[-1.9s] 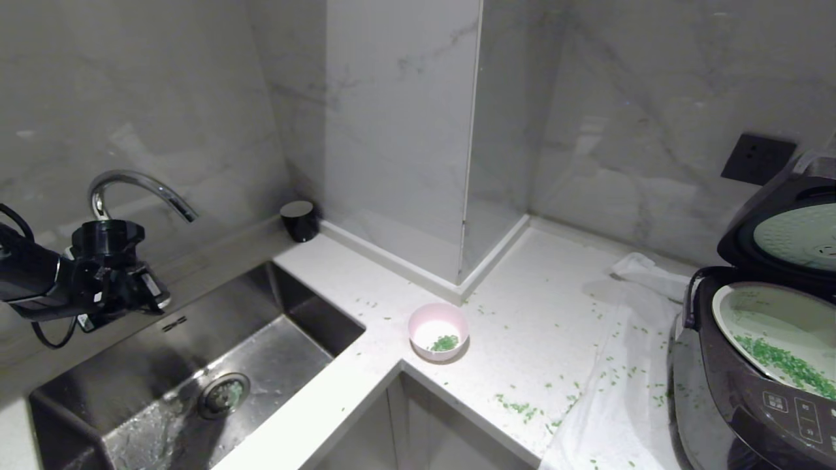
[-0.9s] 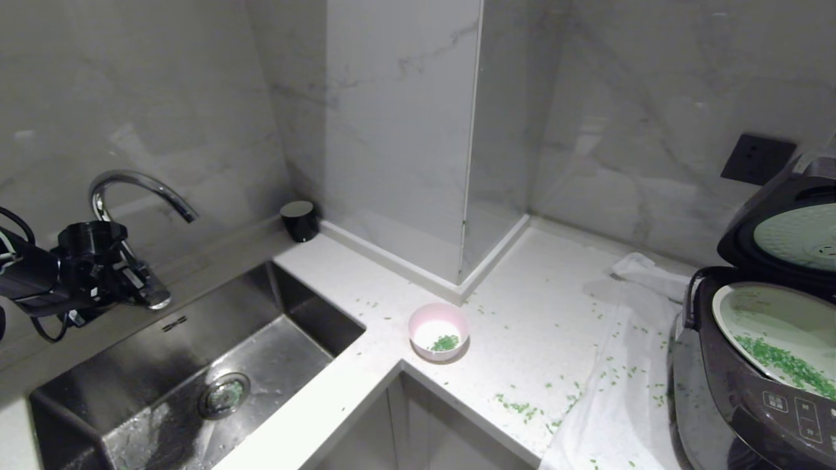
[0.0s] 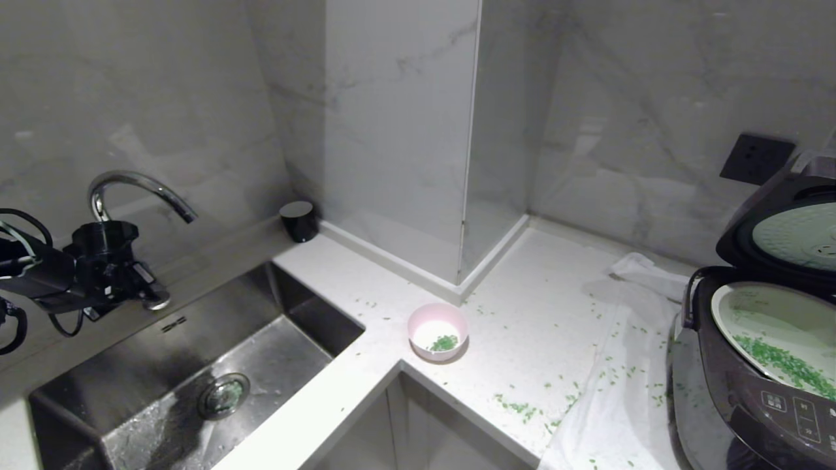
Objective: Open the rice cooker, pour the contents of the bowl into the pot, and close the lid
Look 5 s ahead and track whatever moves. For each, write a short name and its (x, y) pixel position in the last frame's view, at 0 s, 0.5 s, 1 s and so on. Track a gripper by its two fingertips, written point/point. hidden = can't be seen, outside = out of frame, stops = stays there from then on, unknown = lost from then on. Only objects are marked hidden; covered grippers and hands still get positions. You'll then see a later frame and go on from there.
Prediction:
robot's left gripper: (110, 299)/(116, 296) (111, 305)/(116, 302) (110, 305)/(116, 301) (110, 306)/(115, 302) (114, 310)/(116, 308) (113, 309)/(115, 308) (139, 329)/(141, 328) (199, 341)/(201, 340) (275, 333)/(277, 333) (338, 310)/(340, 310) (359, 315)/(390, 313)

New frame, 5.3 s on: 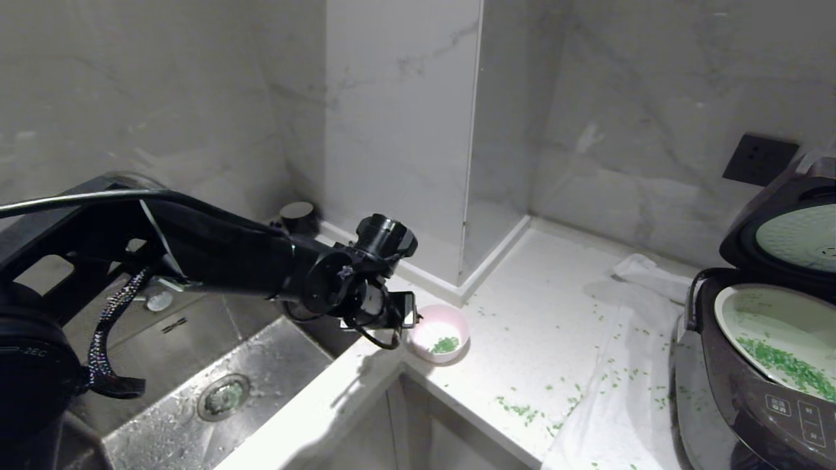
pink bowl: (439, 333) (439, 333) (439, 333) (439, 333) (448, 342) (440, 342) (414, 332) (388, 323) (342, 317) (291, 317) (245, 318)
robot's left gripper: (373, 319)/(415, 318) (391, 327)/(441, 328) (396, 333)/(448, 334) (405, 336)/(441, 337) (421, 343)/(423, 343) (419, 342)/(421, 342) (397, 330)/(399, 330) (361, 320)/(362, 320) (311, 316)/(312, 316) (262, 328)/(263, 327) (216, 331)/(218, 330)

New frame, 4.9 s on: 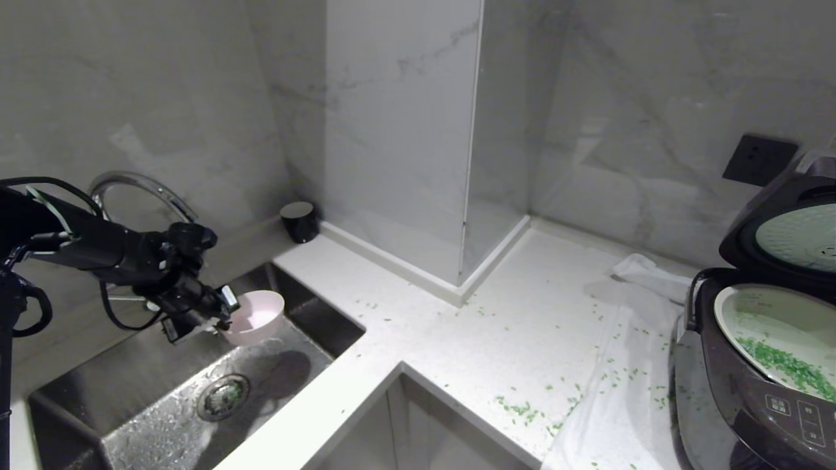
pink bowl: (253, 317) (234, 313) (230, 296) (226, 292) (221, 287) (212, 275) (214, 279) (215, 280) stops
robot's left gripper: (224, 330)/(226, 329) (206, 326)/(207, 325) (202, 309)/(203, 308) (196, 301)/(198, 300) (193, 300)/(195, 299) (186, 287)/(188, 286) (188, 294)/(190, 293) stops

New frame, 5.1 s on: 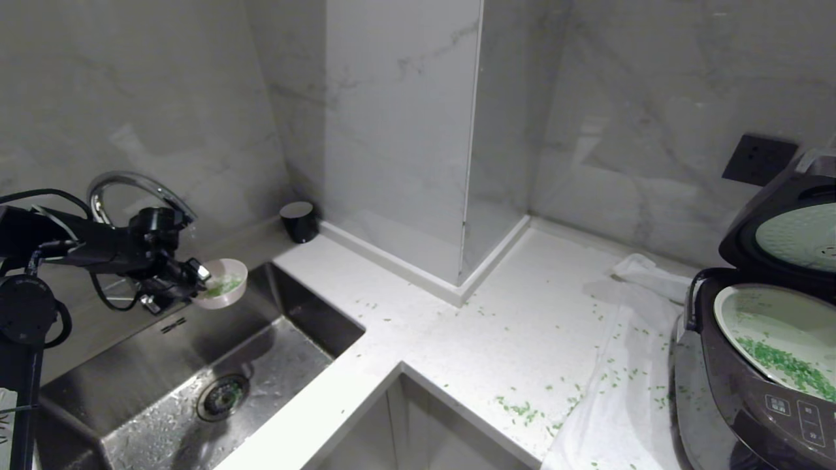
pink bowl: (218, 285) (224, 290) (222, 289) (221, 289) (221, 292) (229, 297) (250, 304) (281, 306) (334, 303) (387, 308) (403, 317)
robot's left gripper: (190, 297)/(192, 296) (198, 303)/(200, 302) (196, 302)/(198, 301) (196, 303)/(197, 302) (196, 304)/(197, 302) (200, 316)/(201, 314) (211, 325)/(213, 323) (251, 316)/(253, 315) (310, 307)/(311, 306) (367, 309)/(369, 309) (386, 320)/(388, 320)

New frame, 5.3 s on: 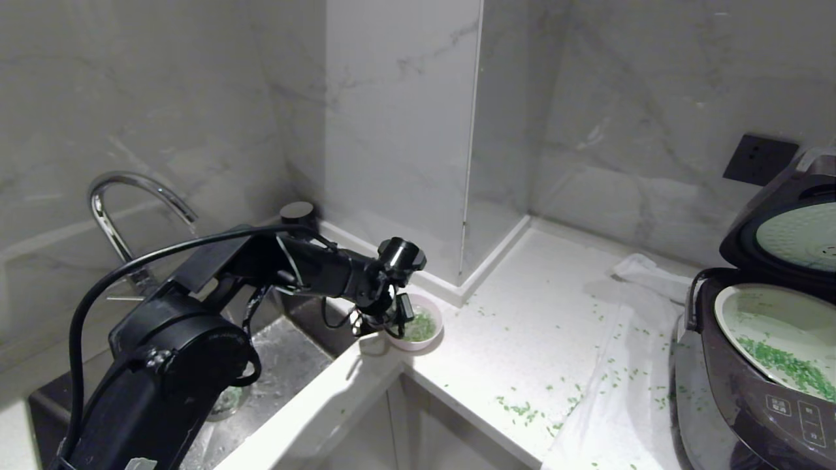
robot's left gripper: (387, 322)/(388, 322) (384, 325)/(396, 321) (367, 314)/(402, 301) (298, 308)/(346, 284) (190, 325)/(244, 288) (124, 331)/(178, 295) (139, 315)/(147, 310) (134, 314)/(136, 312) (117, 306)/(118, 305) (114, 303)/(116, 302) (113, 299)/(115, 298)

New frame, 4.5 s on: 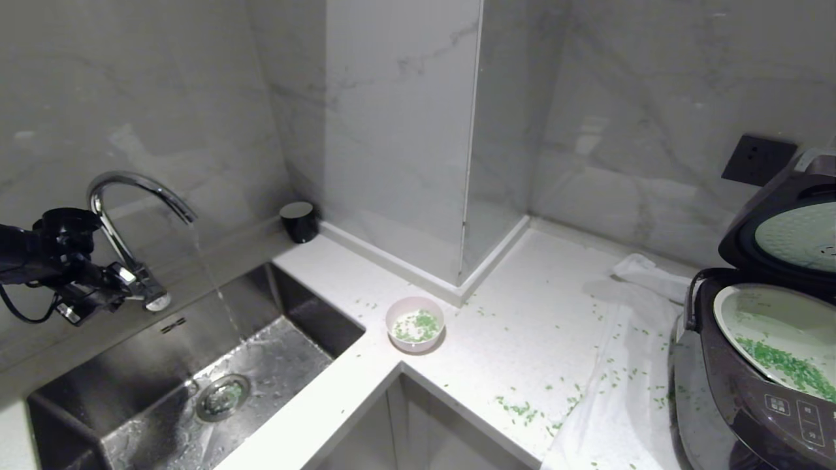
robot's left gripper: (115, 304)/(116, 302) (113, 299)/(115, 298) (118, 309)/(120, 308) (173, 295)/(175, 294) (222, 312)/(224, 311) (238, 337)/(240, 337) (160, 331)/(163, 331) (6, 333)/(9, 333) outside outside outside

